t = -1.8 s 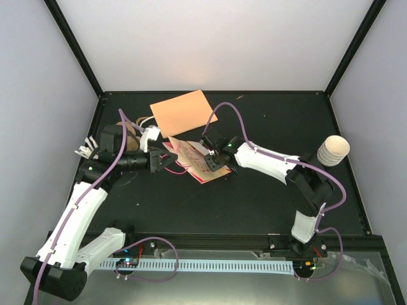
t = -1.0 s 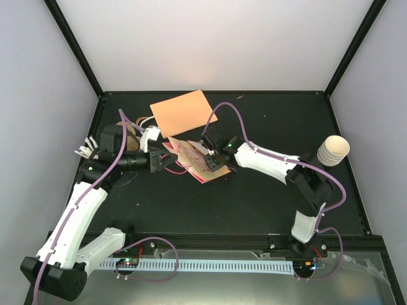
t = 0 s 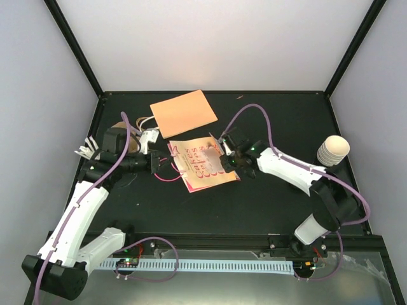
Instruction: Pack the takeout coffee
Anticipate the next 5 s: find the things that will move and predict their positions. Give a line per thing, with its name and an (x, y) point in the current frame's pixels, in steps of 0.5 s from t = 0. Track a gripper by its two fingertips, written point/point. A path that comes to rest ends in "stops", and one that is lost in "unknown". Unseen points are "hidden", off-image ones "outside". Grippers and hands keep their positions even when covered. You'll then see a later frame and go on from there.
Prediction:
Cakes paper bag with pink handles: (203, 163) (205, 162) (207, 160) (209, 159) (212, 158) (205, 170) (202, 174) (204, 173) (206, 173) stops
left gripper: (170, 158)/(170, 161) (162, 159)/(162, 161) (154, 158)/(154, 160) (152, 159)/(152, 162) (154, 161)/(154, 164) (156, 161)/(156, 164) (159, 160)/(159, 163) (162, 160)/(162, 163) (166, 159)/(166, 162) (170, 158)/(170, 160) (170, 158)/(170, 160)
right gripper: (224, 165)/(226, 168) (232, 163)/(233, 166) (237, 162)/(237, 165) (241, 161)/(241, 164) (245, 160)/(245, 162) (249, 157)/(249, 161) (249, 157)/(249, 161) (248, 157)/(248, 162) (245, 151)/(246, 157) (242, 142)/(245, 149) (241, 143)/(244, 152)

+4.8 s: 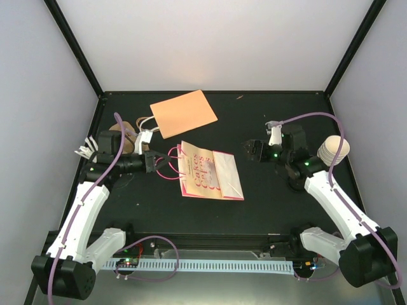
left gripper: (170, 158)/(170, 160) (170, 158)/(170, 160) (172, 158)/(172, 161) (172, 158)/(172, 161) (173, 158)/(173, 160) (174, 157)/(174, 160) (176, 155)/(176, 157) (178, 152)/(178, 155) stops
right gripper: (242, 143)/(244, 152) (241, 143)/(244, 152) (221, 161)/(226, 170) (219, 165)/(224, 174) (217, 169)/(222, 178) (215, 171)/(220, 182) (215, 171)/(219, 181) (214, 170)/(219, 181) (213, 171)/(218, 182) (210, 175)/(215, 186) (208, 176)/(213, 187)

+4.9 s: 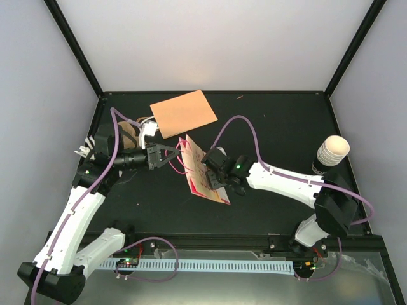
left gripper: (179, 151)/(179, 153) (179, 151)/(179, 153) (178, 151)/(178, 153) (178, 151)/(178, 153) (178, 151)/(178, 153) (178, 151)/(178, 153) (178, 151)/(178, 153) (178, 151)/(178, 153) (178, 151)/(178, 153) (175, 151)/(175, 154) (167, 154)/(167, 156)
right gripper: (208, 176)/(213, 187) (209, 176)/(214, 187) (208, 174)/(213, 185) (208, 173)/(212, 184) (208, 174)/(212, 185) (208, 175)/(212, 186) (207, 176)/(212, 186) (207, 177)/(212, 187) (208, 179)/(212, 187) (213, 181)/(214, 185) (221, 176)/(222, 179)

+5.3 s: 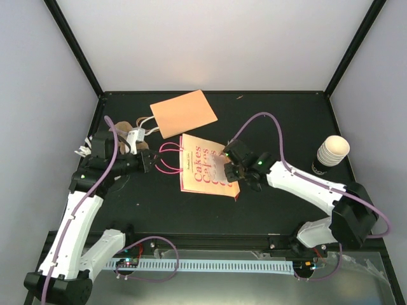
Cakes paper bag with pink handles: (207, 166) (209, 166) (211, 166) (212, 164) (213, 163) (206, 169) (200, 173) (207, 168) (208, 167) stops
left gripper: (161, 155)/(161, 158) (157, 160)/(157, 162) (156, 163)/(156, 165) (155, 163)/(155, 166) (154, 163)/(154, 166) (159, 160)/(159, 163) (167, 155)/(167, 157) (175, 150)/(175, 152) (178, 148)/(178, 151) stops
right gripper: (227, 172)/(228, 175) (238, 166)/(238, 169) (241, 164)/(241, 166) (243, 162)/(243, 165) (245, 161)/(245, 164) (244, 165)/(245, 168) (238, 170)/(239, 174) (228, 170)/(229, 174) (220, 171)/(223, 178) (218, 174)/(221, 183) (221, 176)/(224, 183)

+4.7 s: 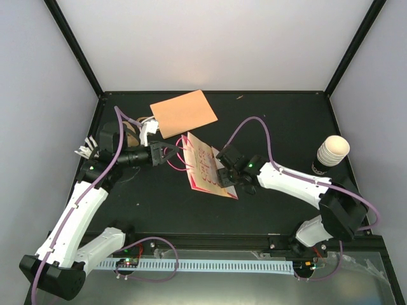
Cakes paper bag with pink handles: (209, 167) (209, 163) (210, 163) (210, 163) (210, 163) (210, 163) (211, 162) (212, 161) (212, 160) (213, 159) (213, 163)
left gripper: (179, 148)/(179, 151) (179, 148)/(179, 151) (179, 148)/(179, 151) (179, 148)/(179, 151) (179, 148)/(179, 151) (179, 148)/(179, 151) (177, 149)/(177, 152) (168, 151)/(168, 153) (157, 154)/(157, 156) (154, 158)/(154, 160) (157, 158)/(157, 160)
right gripper: (218, 175)/(222, 185) (223, 177)/(225, 182) (224, 177)/(226, 181) (224, 177)/(226, 181) (223, 177)/(225, 181) (222, 177)/(224, 181) (224, 176)/(226, 180) (234, 169)/(235, 172) (244, 161)/(244, 164) (246, 160)/(246, 162) (243, 163)/(243, 165)

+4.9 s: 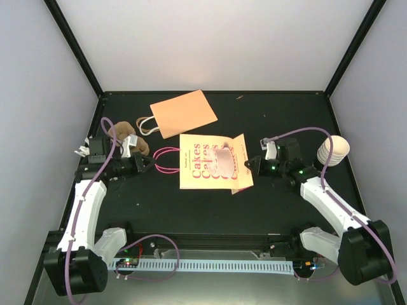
Cakes paper bag with pink handles: (213, 163) (213, 163) (212, 163) (212, 166) (208, 165) (204, 163) (202, 163) (207, 166) (207, 168) stops
left gripper: (156, 159)/(156, 162) (166, 145)/(166, 148) (172, 139)/(172, 142) (179, 139)/(179, 141) (183, 136)/(183, 139) (184, 134)/(184, 136) (189, 134)/(189, 136) (196, 137)/(196, 139) (197, 137)/(197, 140) (197, 136)/(196, 141) (190, 137)/(188, 143)
right gripper: (244, 162)/(244, 165) (238, 168)/(238, 171) (234, 171)/(234, 174) (231, 175)/(231, 178) (228, 171)/(230, 174) (226, 164)/(229, 168) (221, 160)/(225, 165) (206, 162)/(209, 166) (201, 157)/(203, 160) (202, 153)/(203, 156) (204, 151)/(205, 154)

